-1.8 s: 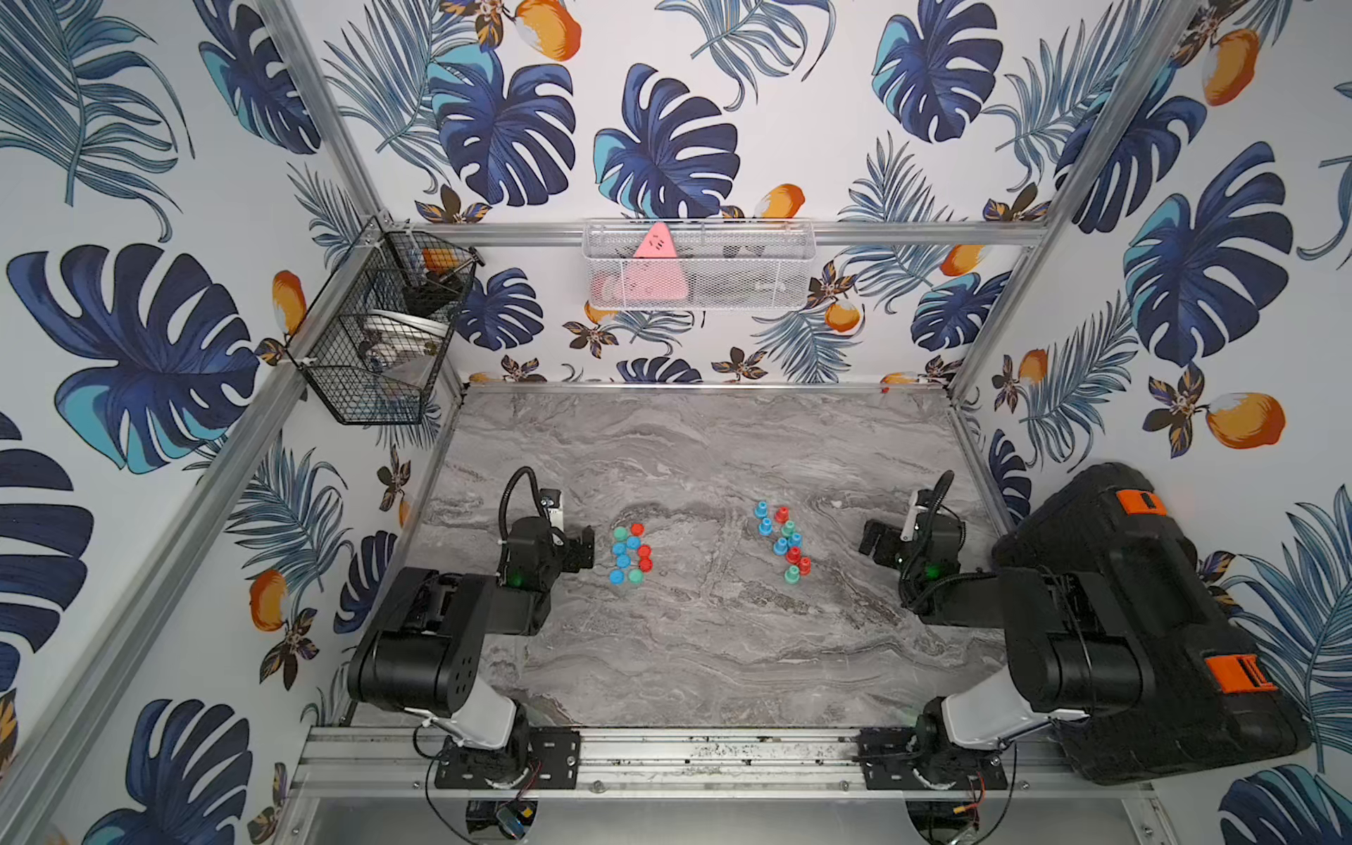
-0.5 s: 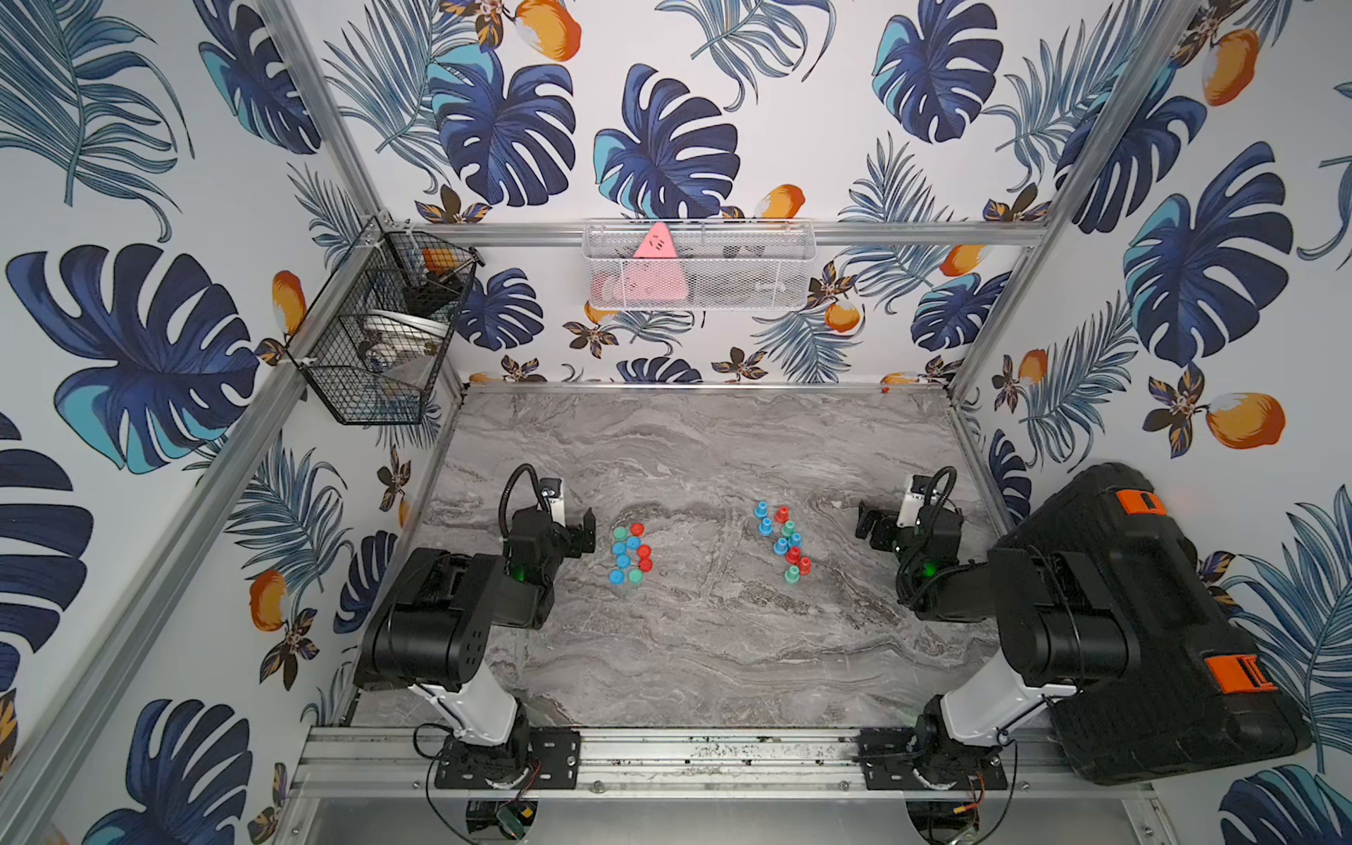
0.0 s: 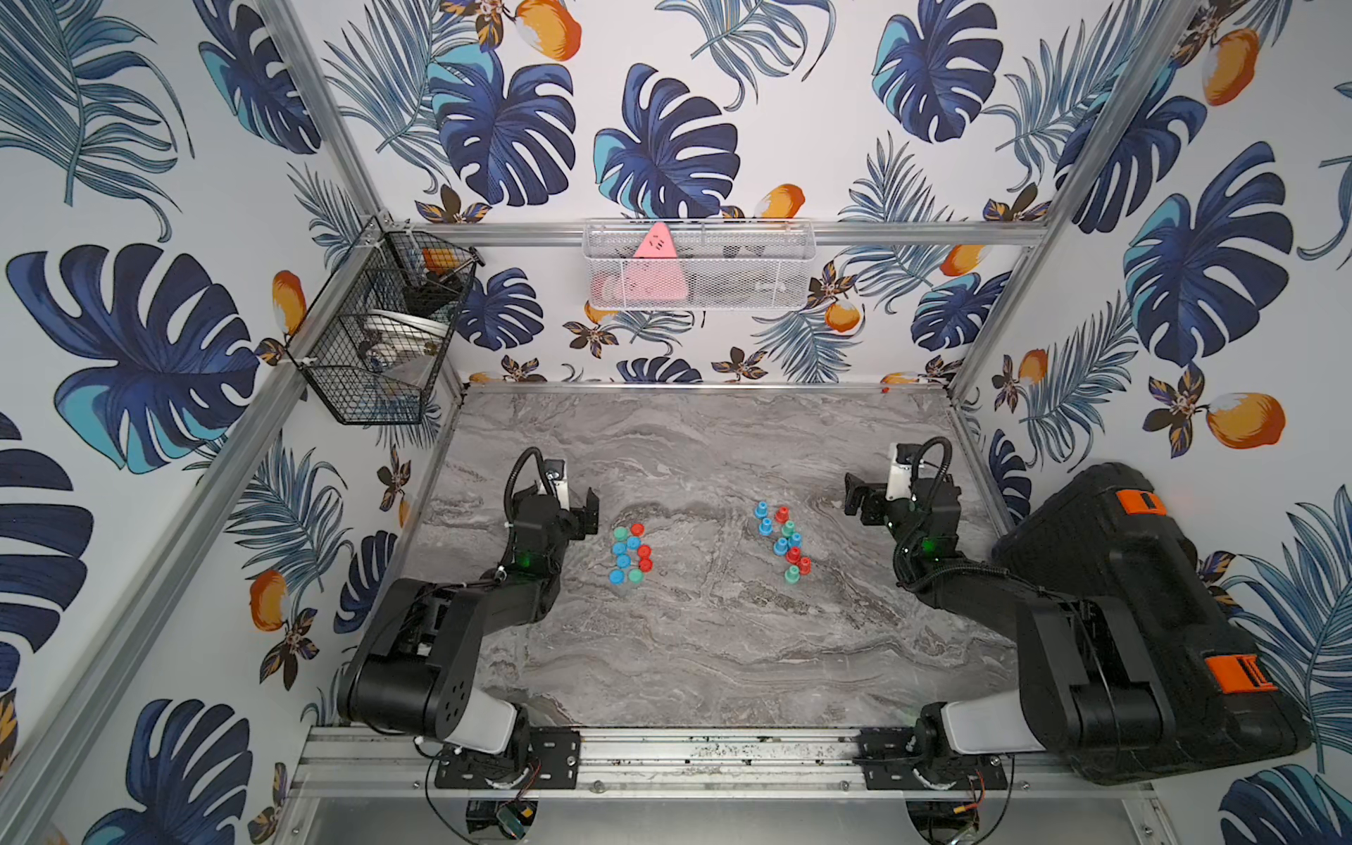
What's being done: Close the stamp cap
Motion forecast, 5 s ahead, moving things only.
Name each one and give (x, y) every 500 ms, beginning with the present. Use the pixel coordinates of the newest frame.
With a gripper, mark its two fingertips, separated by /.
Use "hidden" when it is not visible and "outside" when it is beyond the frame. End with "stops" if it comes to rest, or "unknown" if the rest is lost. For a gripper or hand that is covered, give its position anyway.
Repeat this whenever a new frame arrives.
robot's left gripper: (538, 485)/(590, 489) (548, 457)/(599, 457) (575, 492)/(625, 492) (599, 509)/(647, 508) (592, 547)/(642, 547) (596, 575)/(636, 574) (619, 549)/(652, 547) (638, 523)/(663, 521) stops
robot's right gripper: (846, 476)/(896, 475) (867, 455)/(916, 478) (819, 451)/(864, 466) (793, 469)/(838, 478) (809, 499)/(839, 506) (809, 550)/(840, 556) (805, 542)/(830, 546) stops

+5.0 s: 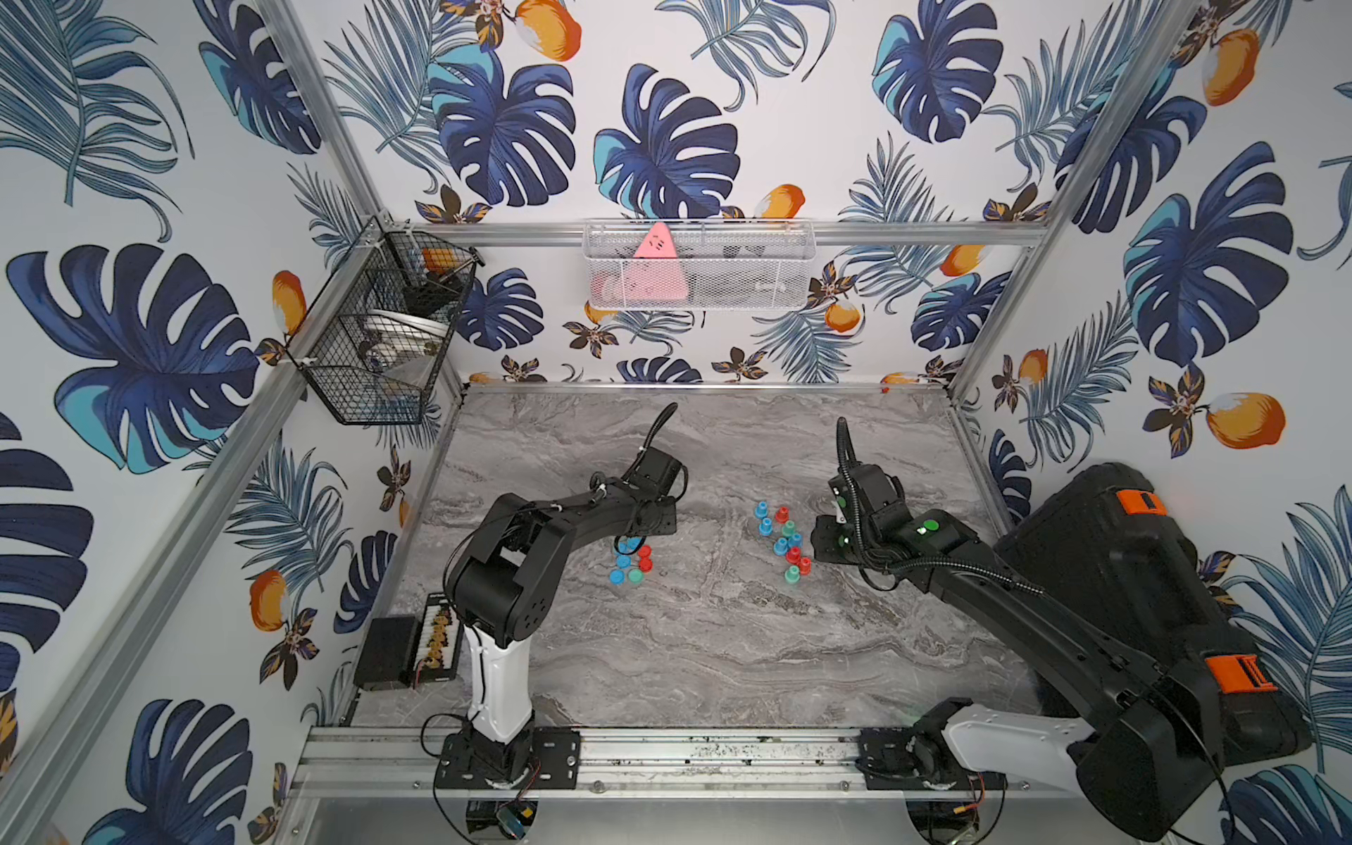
robot's left gripper: (645, 523)/(666, 522) (685, 529)/(706, 531) (711, 543)/(732, 546) (707, 556)/(730, 560) (708, 550)/(735, 556) (685, 560)/(713, 566) (661, 577)/(690, 583) stops
robot's right gripper: (812, 537)/(834, 539) (820, 539)/(843, 541) (823, 540)/(846, 543) (820, 540)/(845, 544) (811, 537)/(842, 540) (807, 506)/(836, 510) (787, 492)/(812, 496) (773, 505)/(795, 507) stops

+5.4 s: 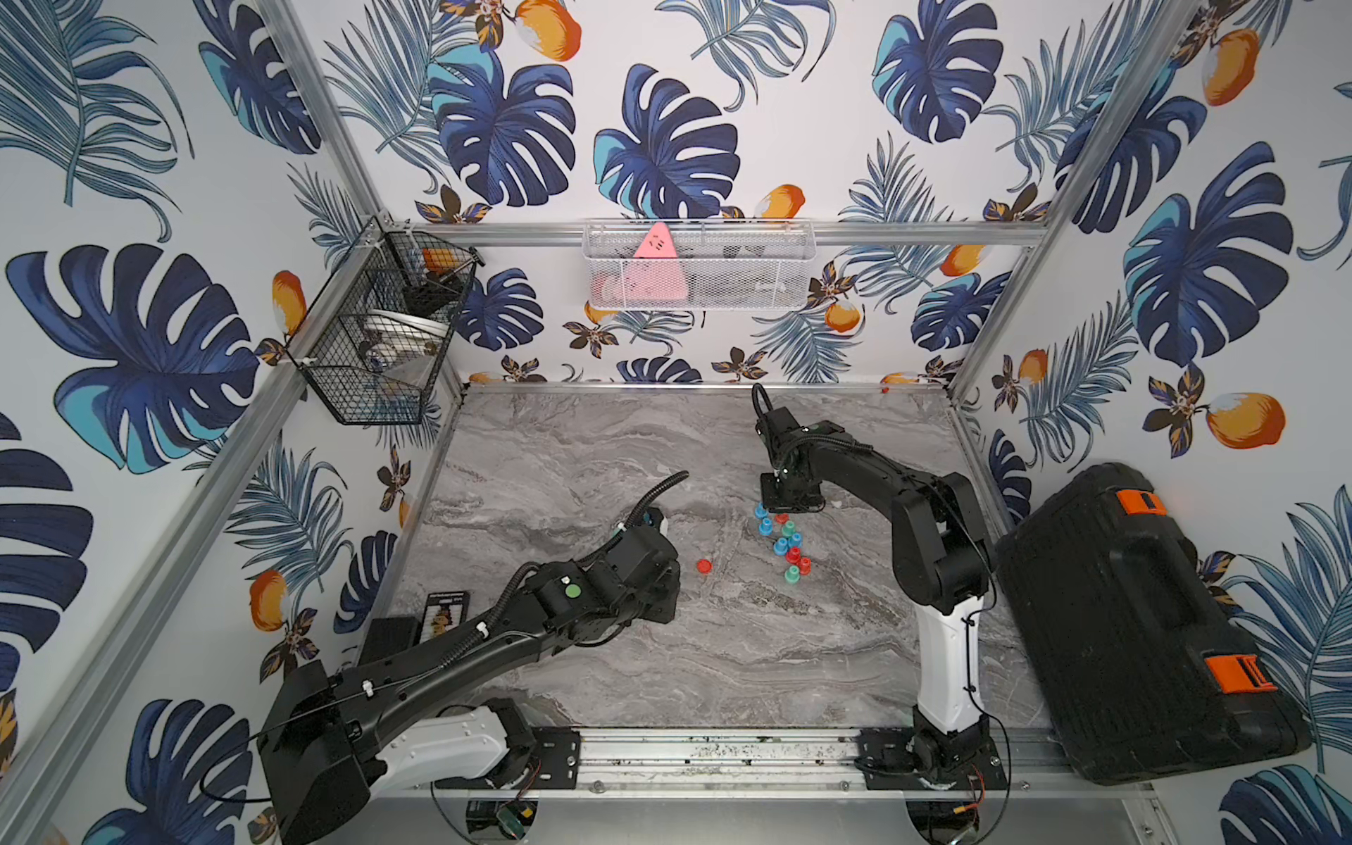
small red stamp: (782, 513) hidden hidden (720, 539) (709, 552) (705, 556) (703, 558) (703, 559) (705, 562) (706, 555) (707, 547)
robot's left gripper: (651, 582)/(679, 587) (643, 582)/(672, 587) (637, 582)/(666, 587) (626, 579)/(655, 584) (617, 581)/(647, 586) stops
robot's right gripper: (777, 509)/(787, 509) (764, 489)/(773, 488) (731, 504)/(740, 502) (710, 536)/(719, 533) (702, 547)/(712, 544) stops

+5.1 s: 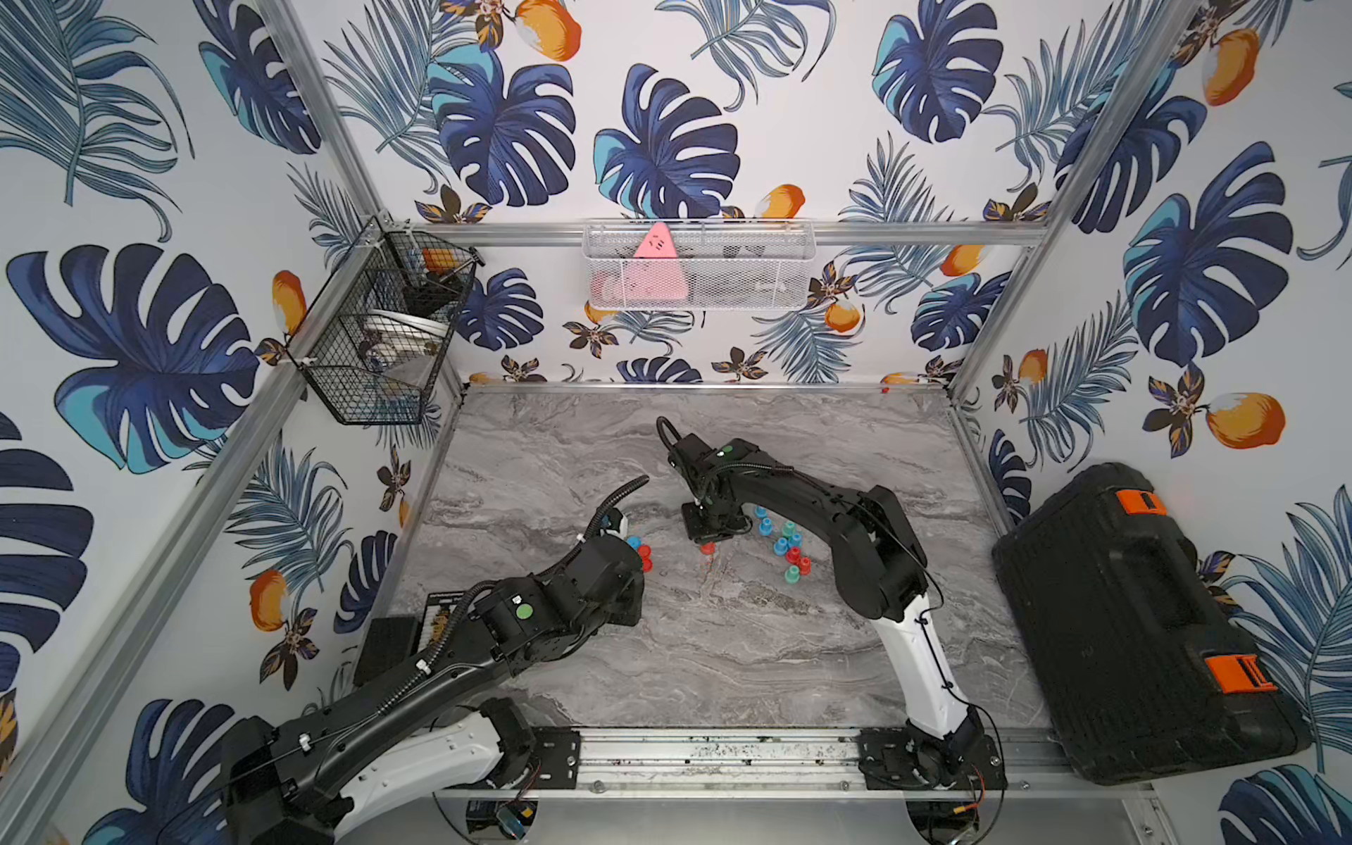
red stamp cap: (708, 549) (709, 498) (712, 464) stops
small red stamp: (708, 545) (709, 494) (712, 460) stops
robot's left gripper: (613, 578)/(643, 582) (623, 568)/(652, 572) (632, 563)/(660, 566) (633, 561)/(661, 563) (634, 560)/(661, 562) (629, 553)/(657, 555) (612, 568)/(640, 570) (608, 590)/(636, 591) (627, 586)/(654, 587) (633, 572)/(658, 572) (632, 572)/(656, 570)
robot's right gripper: (704, 544)/(713, 542) (702, 479)/(710, 479) (710, 456)/(718, 456) (713, 450)/(722, 450) (710, 453)/(726, 453) (706, 443)/(732, 442) (737, 463)/(767, 461) (778, 523)/(811, 520) (797, 563)/(825, 563) stops

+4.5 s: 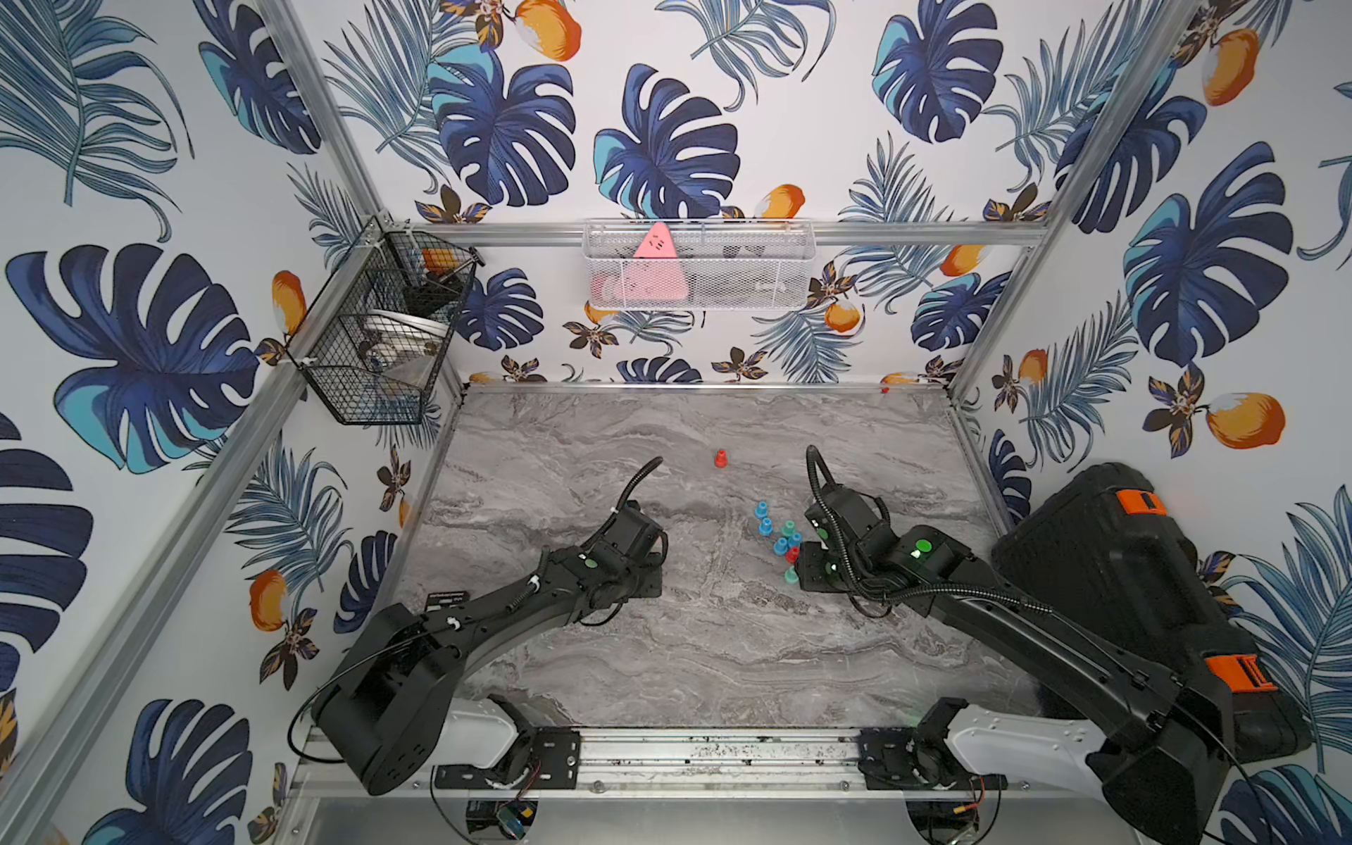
robot's left gripper: (633, 572)/(658, 572) (632, 572)/(656, 570) (635, 573)/(658, 571) (637, 574)/(660, 572) (658, 590)/(682, 591) (696, 598)/(720, 601) (716, 596)/(740, 600) (720, 595)/(745, 600) (715, 579)/(741, 584) (661, 582)/(689, 588) (630, 595)/(658, 601)

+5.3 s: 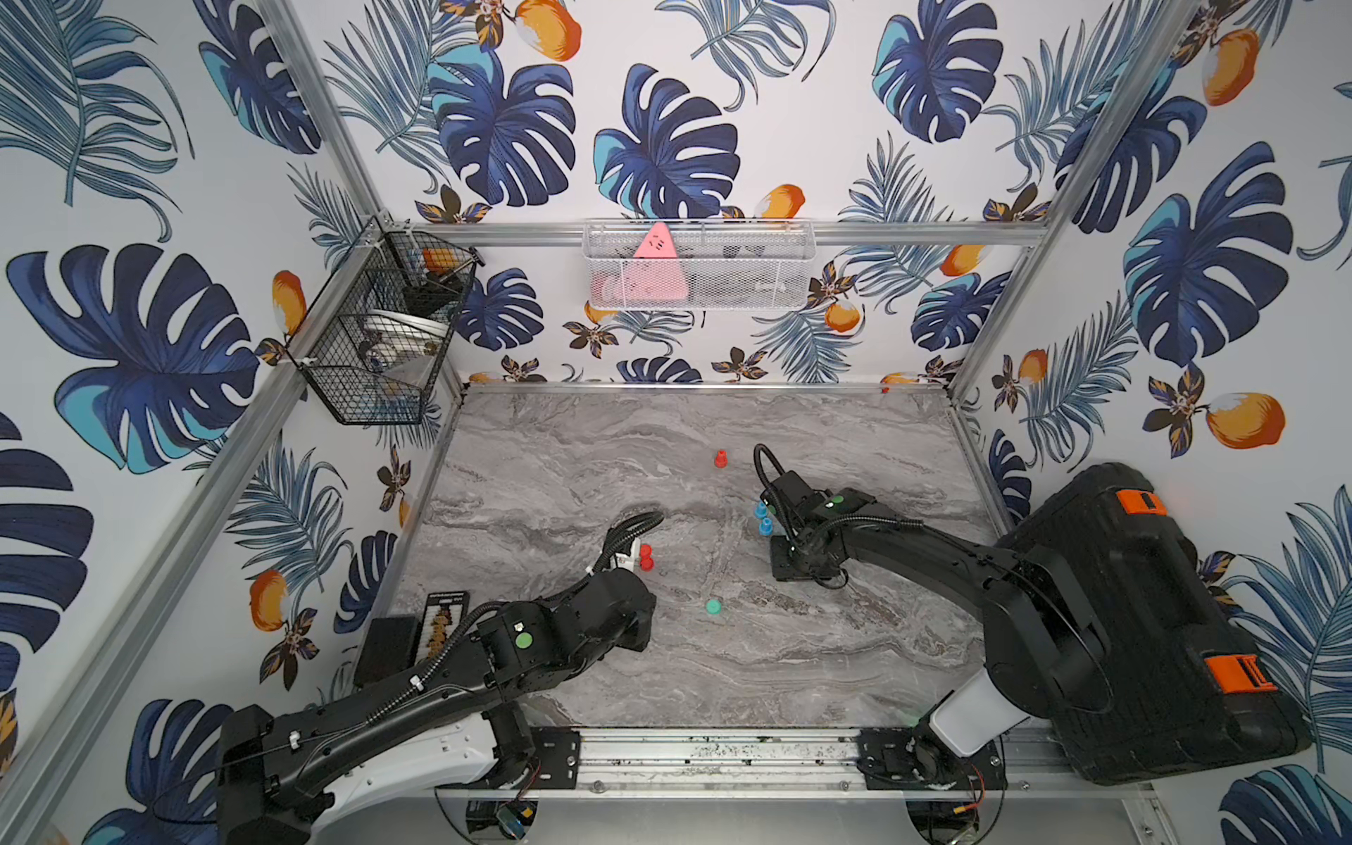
robot's left gripper: (628, 595)/(656, 601) (627, 595)/(655, 600) (627, 594)/(655, 600) (624, 595)/(652, 601) (624, 595)/(653, 601) (622, 597)/(650, 603) (614, 604)/(642, 610) (603, 606)/(632, 610) stops
robot's right gripper: (780, 572)/(802, 572) (781, 572)/(802, 572) (780, 574)/(800, 573) (781, 574)/(799, 573) (786, 574)/(795, 573) (765, 569)/(775, 567) (717, 577)/(727, 574) (703, 590)/(713, 588) (709, 600)/(719, 597) stops

